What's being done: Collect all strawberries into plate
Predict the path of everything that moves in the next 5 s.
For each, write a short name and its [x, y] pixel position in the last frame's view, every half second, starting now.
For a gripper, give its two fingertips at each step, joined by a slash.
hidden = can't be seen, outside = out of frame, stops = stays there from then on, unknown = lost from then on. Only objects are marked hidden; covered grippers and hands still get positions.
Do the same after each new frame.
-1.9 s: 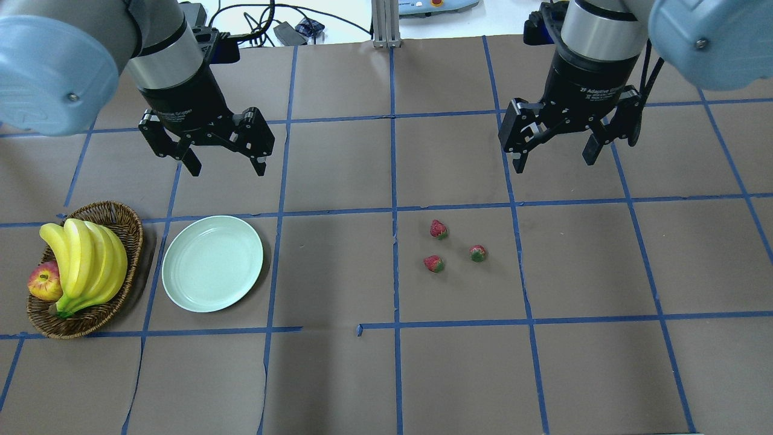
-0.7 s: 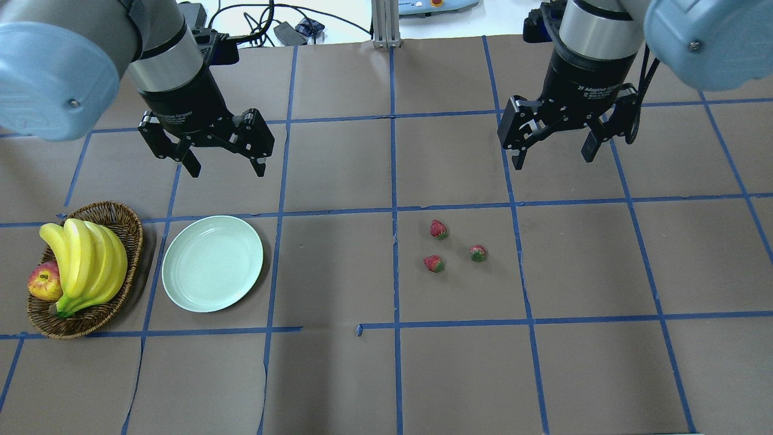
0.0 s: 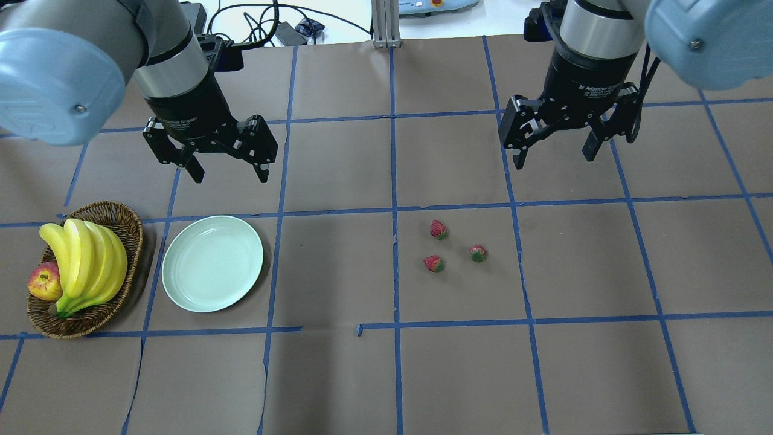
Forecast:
robot's left gripper: [204, 179]/[264, 178] [214, 183]/[273, 184] [211, 183]/[270, 183] [209, 183]/[267, 183] [211, 189]/[269, 190] [212, 193]/[269, 193] stops
robot's right gripper: [519, 165]/[583, 157] [517, 171]/[580, 164] [503, 186]/[559, 179] [482, 225]/[530, 221] [467, 240]/[511, 238] [469, 248]/[513, 247] [471, 255]/[515, 253] [467, 263]/[511, 260] [472, 265]/[503, 262] [487, 258]/[487, 258] [488, 254]/[490, 254]

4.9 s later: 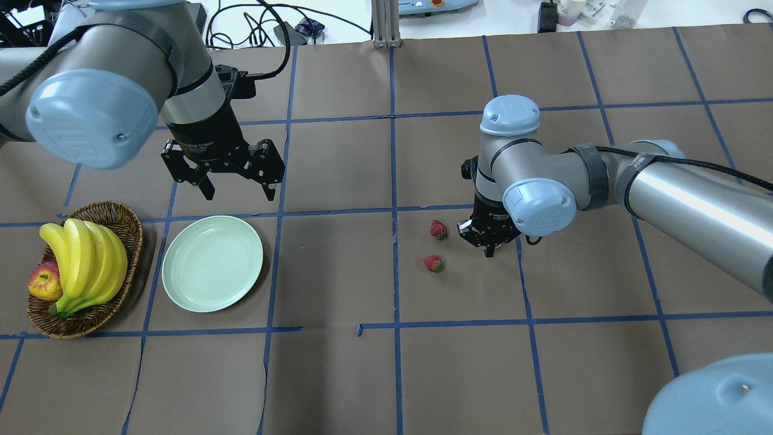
red strawberry: hidden [489, 241] [488, 234] [488, 234] [488, 234] [489, 234] [492, 228] [476, 205] [419, 206] [374, 224] [364, 244]
robot's left gripper: [215, 196]/[270, 196] [214, 195]/[270, 195] [214, 193]/[270, 192] [215, 195]/[271, 194] [216, 195]/[271, 194] [216, 195]/[272, 194] [213, 190]/[268, 190] [169, 178]/[227, 175] [142, 179]/[199, 174] stops
robot's right gripper: [489, 253]/[489, 253] [480, 256]/[499, 252] [475, 244]/[510, 222] [473, 240]/[501, 215] [474, 242]/[498, 218] [480, 243]/[494, 227] [486, 235]/[496, 225] [476, 205]/[489, 197] [406, 208]/[421, 202] [361, 227]/[376, 221] [351, 248]/[366, 243]

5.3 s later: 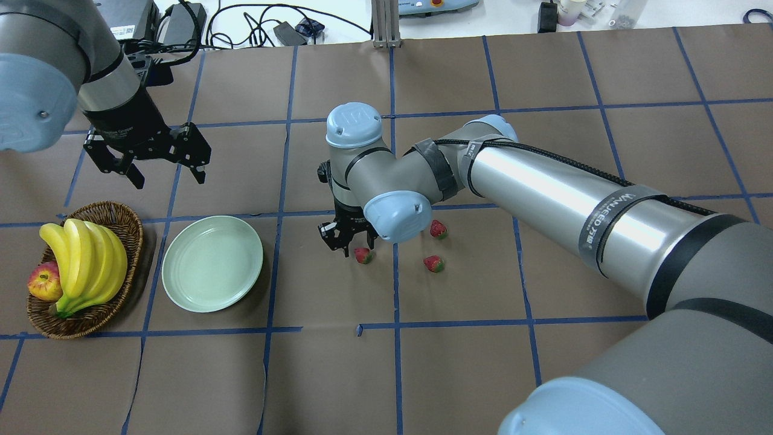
red strawberry: [362, 255] [379, 271] [381, 285] stops
red strawberry: [438, 230] [438, 230] [438, 230] [438, 230] [438, 230] [438, 230] [438, 230] [439, 226] [436, 218] [410, 207] [375, 221]
robot's left gripper: [145, 185]/[201, 180] [148, 191]/[204, 186] [151, 191]/[206, 187] [153, 192]/[209, 187] [162, 198]/[217, 194] stops
robot's right gripper: [350, 253]/[368, 247] [339, 247]/[381, 235] [371, 219]/[416, 209] [420, 207]/[464, 197] [431, 215]/[474, 209] [429, 227]/[471, 223] [421, 233]/[463, 230] [429, 237]/[453, 235] [432, 226]/[448, 225] [403, 210]/[419, 209] [368, 231]/[384, 229]

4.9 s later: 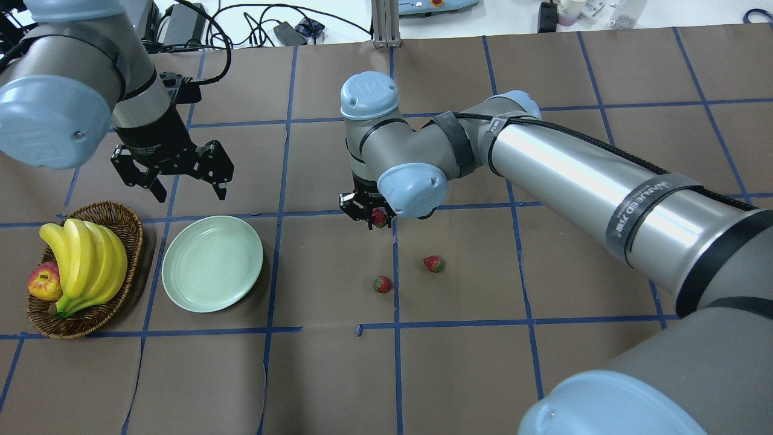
red strawberry: [379, 217] [365, 228] stops
red strawberry: [434, 263] [434, 263] [434, 263] [434, 263] [434, 263] [434, 263] [434, 263] [434, 263] [435, 263] [437, 262] [431, 244]
robot's left gripper: [167, 199]/[222, 196] [169, 199]/[224, 196] [170, 200]/[225, 196] [174, 200]/[229, 197] [185, 200]/[240, 197] [190, 203]/[245, 200] stops
robot's right gripper: [374, 225]/[389, 223] [359, 238]/[375, 236] [344, 236]/[382, 232] [368, 235]/[413, 226] [418, 266]/[460, 250] [425, 278]/[463, 257] [420, 272]/[456, 252] [427, 275]/[454, 260] [430, 271]/[449, 261] [428, 268]/[447, 258] [431, 263]/[444, 257]

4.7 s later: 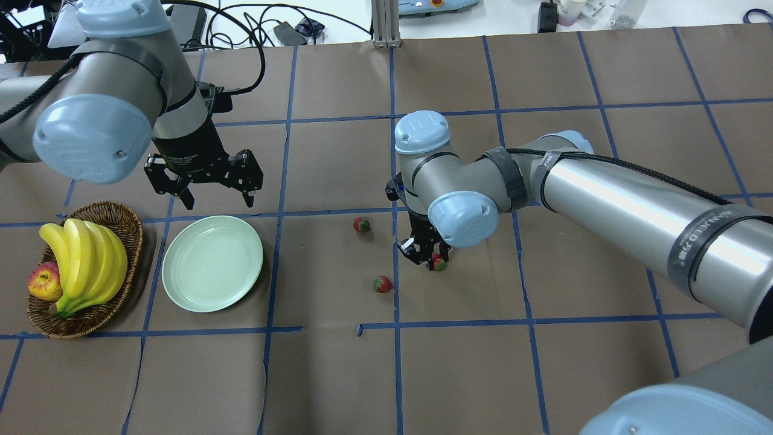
red strawberry: [437, 262] [426, 229] [406, 205] [381, 221] [359, 240] [355, 248] [353, 257] stops
robot's left gripper: [195, 206]/[249, 203] [195, 206]/[249, 203] [195, 206]/[249, 203] [184, 199]/[239, 197] [179, 198]/[234, 194] [180, 200]/[234, 197] [181, 201]/[235, 197] [180, 194]/[235, 190] [187, 181]/[243, 180] [227, 190]/[283, 188] [245, 199]/[300, 195]
robot's right gripper: [430, 267]/[446, 258] [427, 247]/[440, 240] [401, 207]/[416, 202] [364, 227]/[379, 223] [354, 243]/[369, 239] [349, 251]/[364, 246] [335, 249]/[373, 238] [358, 230]/[405, 218] [460, 179]/[514, 169] [540, 151]/[601, 140] [524, 153]/[587, 147]

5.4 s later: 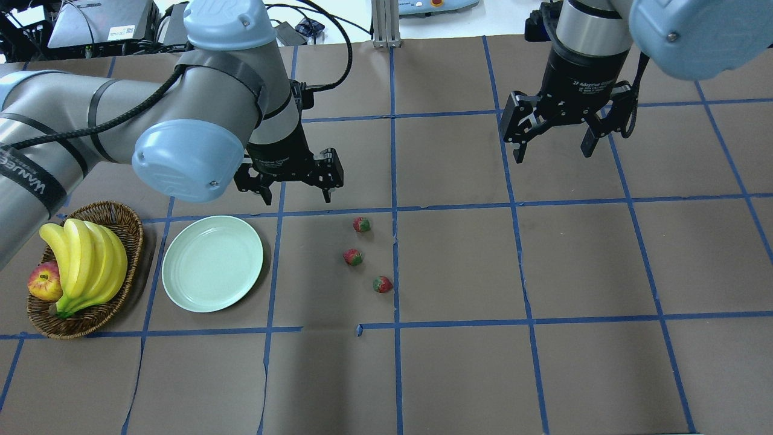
red strawberry: [361, 225] [361, 225] [361, 225] [361, 225] [361, 225] [362, 224] [363, 218] [322, 210] [259, 204] [210, 228] [209, 248]
robot's left gripper: [271, 202]/[325, 199] [291, 198]/[340, 195] [317, 204]/[360, 192] [330, 213]/[369, 195] [345, 224]/[382, 206] [351, 228]/[380, 215] [358, 224]/[372, 218] [328, 205]/[344, 201] [253, 207]/[270, 207] [204, 232]/[220, 233] [190, 243]/[214, 246]
robot's right gripper: [520, 159]/[582, 153] [518, 165]/[579, 160] [516, 176]/[575, 171] [516, 186]/[573, 181] stops

